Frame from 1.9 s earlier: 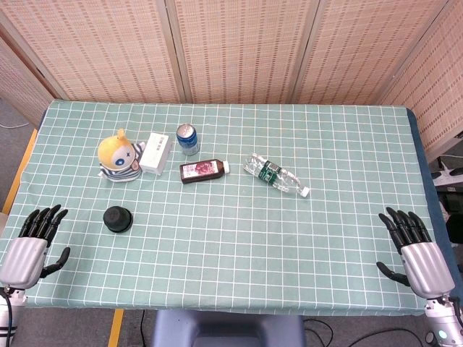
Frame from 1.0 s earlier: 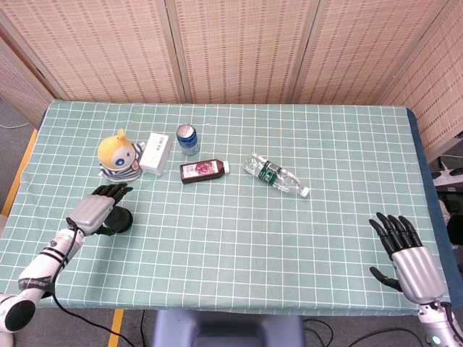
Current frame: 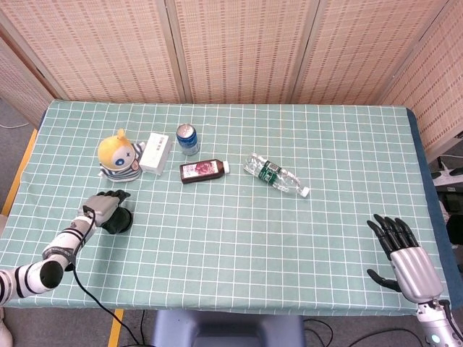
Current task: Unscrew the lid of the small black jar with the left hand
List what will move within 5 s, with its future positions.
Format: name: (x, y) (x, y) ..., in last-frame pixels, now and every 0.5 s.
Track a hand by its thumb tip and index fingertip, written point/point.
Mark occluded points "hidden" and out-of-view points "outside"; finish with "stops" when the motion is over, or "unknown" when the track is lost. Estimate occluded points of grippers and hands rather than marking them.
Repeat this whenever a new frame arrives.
black cup-shaped jar lid: (117, 219) (117, 219) (117, 219) (118, 220) (117, 220) (118, 220) (123, 220) (132, 212) (143, 190) (138, 206) (101, 198)
black round jar base: (119, 220) (119, 220) (120, 221) (120, 221) (119, 222) (120, 223) (125, 223) (135, 213) (150, 191) (145, 207) (103, 200)
left robot hand: (114, 231)/(130, 194) (111, 234)/(127, 199) (111, 236)/(125, 202) (111, 236)/(124, 204) (110, 236)/(122, 206) (111, 236)/(123, 207) (114, 236)/(127, 206) (127, 226)/(135, 197) (143, 205)/(148, 176) (135, 220)/(145, 192) (93, 215)/(107, 184)

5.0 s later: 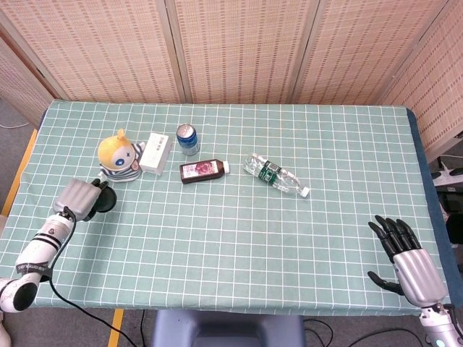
black cup-shaped jar lid: (101, 198) (89, 201) (129, 207) (127, 214) (129, 219) (129, 220) (130, 220) (132, 215) (132, 215) (133, 214) (130, 211)
black round jar base: (103, 200) (92, 202) (132, 208) (132, 216) (132, 222) (131, 222) (132, 221) (135, 217) stops
left robot hand: (93, 215)/(107, 184) (83, 219)/(95, 186) (124, 221)/(132, 193) (122, 228)/(132, 200) (122, 233)/(134, 206) (122, 233)/(135, 207) (122, 233)/(135, 206) (124, 227)/(138, 197) (126, 227)/(141, 198) (128, 227)/(141, 200) (126, 223)/(136, 198)

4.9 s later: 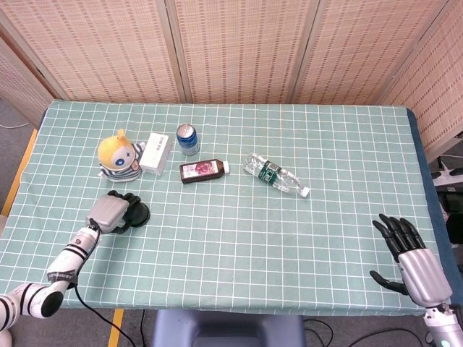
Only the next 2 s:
black cup-shaped jar lid: (134, 213) (116, 204) (95, 217) stops
left robot hand: (130, 225)/(140, 200) (112, 215)/(119, 190) (92, 229)/(98, 202) (84, 236)/(85, 203) (77, 242)/(74, 205)
right robot hand: (370, 272)/(373, 221) (369, 273)/(370, 223) (367, 275)/(368, 224) (366, 277)/(366, 227) (365, 278)/(364, 228)

